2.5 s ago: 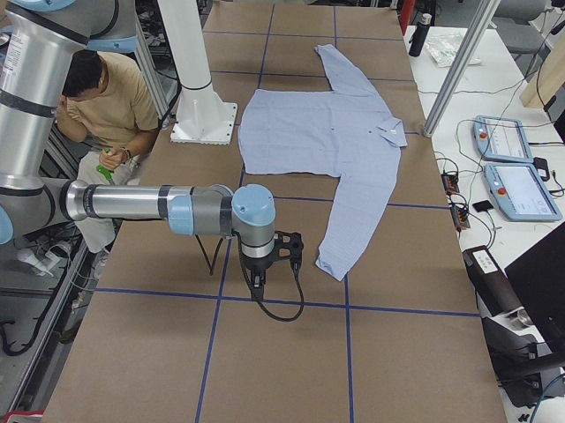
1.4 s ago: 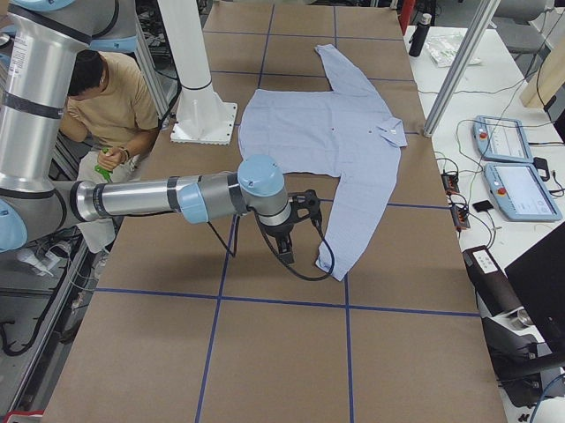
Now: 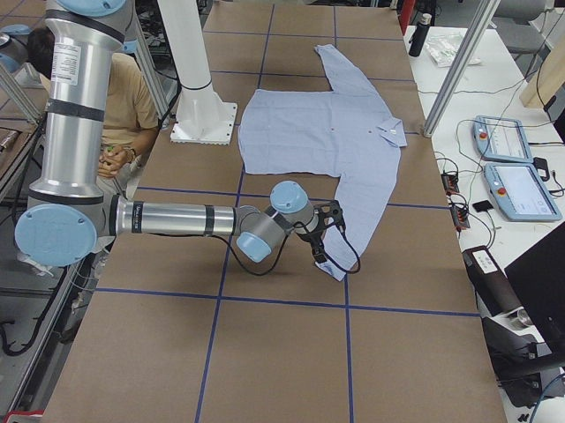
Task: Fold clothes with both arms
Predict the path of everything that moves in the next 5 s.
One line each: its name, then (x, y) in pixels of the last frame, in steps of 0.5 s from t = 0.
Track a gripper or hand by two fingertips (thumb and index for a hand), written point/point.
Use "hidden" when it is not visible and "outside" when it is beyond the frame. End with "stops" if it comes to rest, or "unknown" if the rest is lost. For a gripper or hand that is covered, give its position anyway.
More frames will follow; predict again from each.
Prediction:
light blue shirt: (333, 145) (333, 145) (333, 145) (333, 145) (332, 144) (330, 140) (327, 134) (325, 129) stops
green-handled reacher stick: (113, 189) hidden hidden hidden hidden hidden hidden (121, 200) stops
hand on the left: (108, 167)/(113, 175) outside outside outside outside outside outside (108, 188)/(111, 197) (110, 188)/(113, 198) (111, 187)/(114, 198) (100, 182)/(100, 191)
hand on the right: (103, 152)/(100, 160) (115, 153)/(112, 161) outside outside outside outside outside (105, 154)/(99, 160) (104, 156)/(99, 162) (105, 158)/(99, 166) (105, 158)/(99, 167)
robot's right gripper: (320, 234)/(326, 259) (328, 246)/(329, 269) (330, 254)/(330, 270) (331, 257)/(331, 268) (333, 253)/(333, 253) (348, 198)/(348, 198) (358, 130)/(358, 130) (363, 96)/(363, 96) (356, 94)/(356, 94) (352, 85)/(350, 90) (353, 74)/(348, 85)

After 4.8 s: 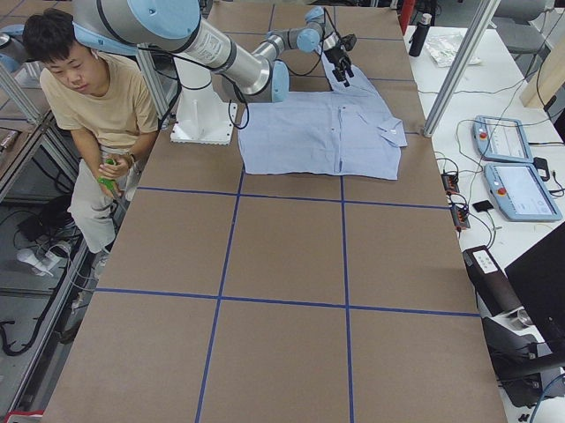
hand on the left: (111, 187)/(114, 197) (97, 169)/(95, 178) (102, 167)/(102, 176) (105, 169)/(107, 178) (106, 170)/(109, 179) outside outside outside outside outside outside
robot's left gripper: outside outside outside/(327, 5) (327, 16)/(324, 21) (320, 40)/(320, 43) (315, 48)/(315, 51) (316, 50)/(316, 53) (317, 51)/(317, 54) (318, 51)/(318, 54) (321, 49)/(321, 49) (328, 39)/(328, 39)
robot's right gripper: (353, 78)/(349, 87) (349, 72)/(346, 83) (343, 87)/(343, 102) (340, 118)/(346, 136) (335, 150)/(345, 171) stops

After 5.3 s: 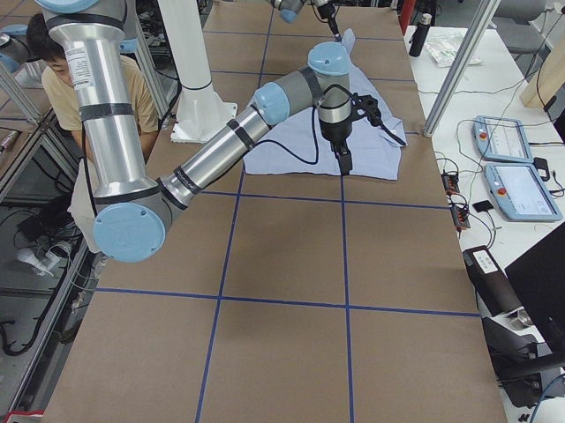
robot's left gripper: (339, 42)/(339, 42) (346, 80)/(346, 80) (353, 105)/(353, 105) (348, 123)/(348, 123) (338, 133)/(338, 136) (333, 131)/(334, 141) (324, 115)/(322, 126) (308, 77)/(302, 86) (291, 62)/(288, 69) (272, 75)/(271, 83) (268, 86)/(267, 91)
robot's right gripper: (335, 152)/(345, 174) (335, 153)/(345, 175) (336, 153)/(345, 176) (336, 154)/(345, 177) (336, 155)/(345, 177) (336, 153)/(344, 176) (331, 137)/(333, 158) (300, 124)/(297, 143) (270, 127)/(266, 145) (265, 129)/(261, 146) (265, 128)/(261, 146)

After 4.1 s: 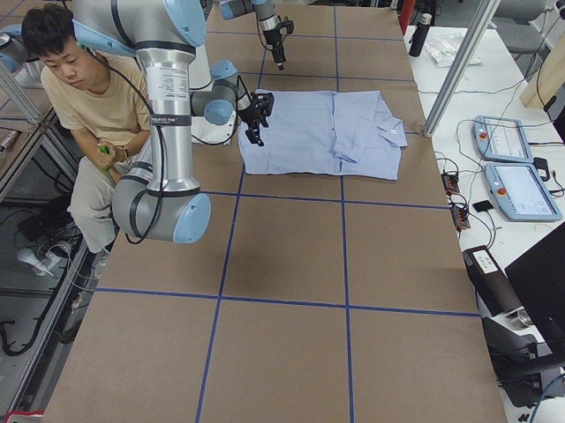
robot's left gripper: (287, 63)/(285, 71) (271, 77)/(270, 85) (267, 87)/(266, 92) (263, 89)/(262, 93) (261, 90)/(260, 94) (261, 91)/(260, 94) stops
robot's right gripper: (268, 128)/(264, 145) (265, 129)/(261, 146) (265, 128)/(261, 146) (265, 128)/(261, 146) (265, 128)/(261, 146) (265, 129)/(261, 146) (264, 129)/(260, 146) (264, 129)/(260, 146) (262, 132)/(258, 149) (254, 140)/(249, 157) (248, 155)/(244, 166)

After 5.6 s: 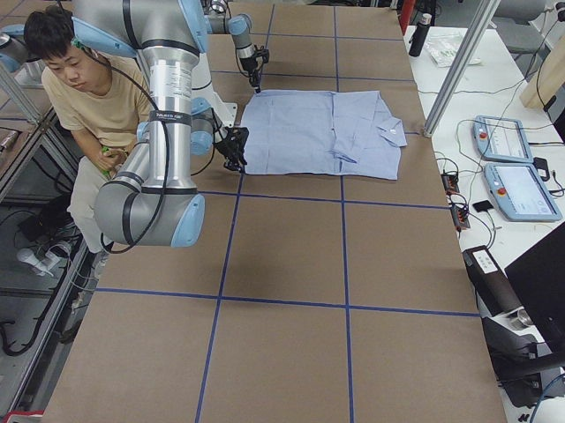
light blue shirt: (321, 134) (321, 134) (321, 134) (321, 134) (321, 134) (321, 134) (321, 133) (321, 133) (320, 131) (315, 129) (311, 127)
hand on the left: (113, 158)/(117, 161) (113, 157)/(117, 161) (114, 158)/(118, 162) (114, 159)/(119, 162) (115, 159)/(119, 163) (116, 159)/(120, 163) (115, 158)/(120, 163) (115, 158)/(119, 162) (111, 167)/(114, 171) (103, 190)/(100, 196) (94, 213)/(87, 221)
robot's left gripper: (260, 95)/(260, 95) (259, 95)/(259, 95) (259, 95)/(259, 95) (259, 95)/(259, 95) (260, 95)/(260, 95) (259, 95)/(259, 95) (260, 94)/(260, 94) (259, 94)/(259, 94) (257, 84)/(257, 84) (243, 49)/(243, 49) (258, 57)/(258, 57)
robot's right gripper: (246, 166)/(243, 173) (247, 169)/(244, 176) (247, 171)/(245, 177) (247, 171)/(245, 176) (247, 170)/(246, 174) (249, 171)/(248, 175) (250, 169)/(249, 173) (251, 169)/(251, 170) (251, 149)/(251, 150) (241, 113)/(241, 114) (257, 111)/(257, 112)

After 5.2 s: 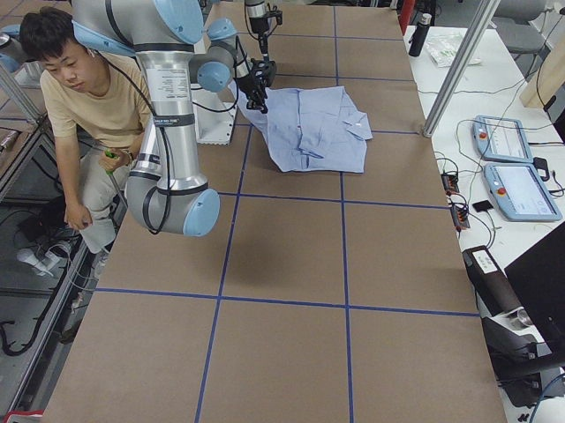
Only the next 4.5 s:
light blue shirt: (309, 126) (314, 127) (320, 128) (324, 129) stops
green-handled reacher stick: (121, 195) (121, 195) (120, 196) (120, 197) (120, 197) (121, 197) (118, 196) (112, 198) (103, 206) (94, 214)
hand on the left: (91, 221)/(82, 229) (90, 222)/(81, 230) (90, 223)/(80, 231) (89, 224)/(80, 231) (90, 223)/(81, 231) (91, 222)/(82, 230) (91, 222)/(83, 229) (92, 215)/(85, 223) (96, 200)/(90, 211) (100, 186)/(96, 199)
hand on the right: (107, 152)/(100, 160) (106, 153)/(99, 161) (105, 154)/(98, 162) (104, 155)/(97, 163) (105, 156)/(98, 165) (106, 157)/(99, 167) (104, 155)/(97, 163) (100, 146)/(93, 154) (97, 134)/(90, 143) (95, 121)/(88, 132)
robot's left gripper: (273, 66)/(273, 66) (305, 63)/(305, 63) (320, 63)/(320, 64) (334, 79)/(334, 79) (342, 85)/(342, 85) (346, 81)/(346, 86) (340, 72)/(336, 80) (309, 77)/(306, 84) (298, 85)/(295, 92) (295, 88)/(293, 94)
robot's right gripper: (270, 114)/(270, 115) (301, 116)/(301, 117) (324, 120)/(324, 120) (341, 131)/(341, 131) (353, 146)/(353, 147) (358, 155)/(357, 157) (355, 135)/(354, 149) (350, 129)/(349, 147) stops

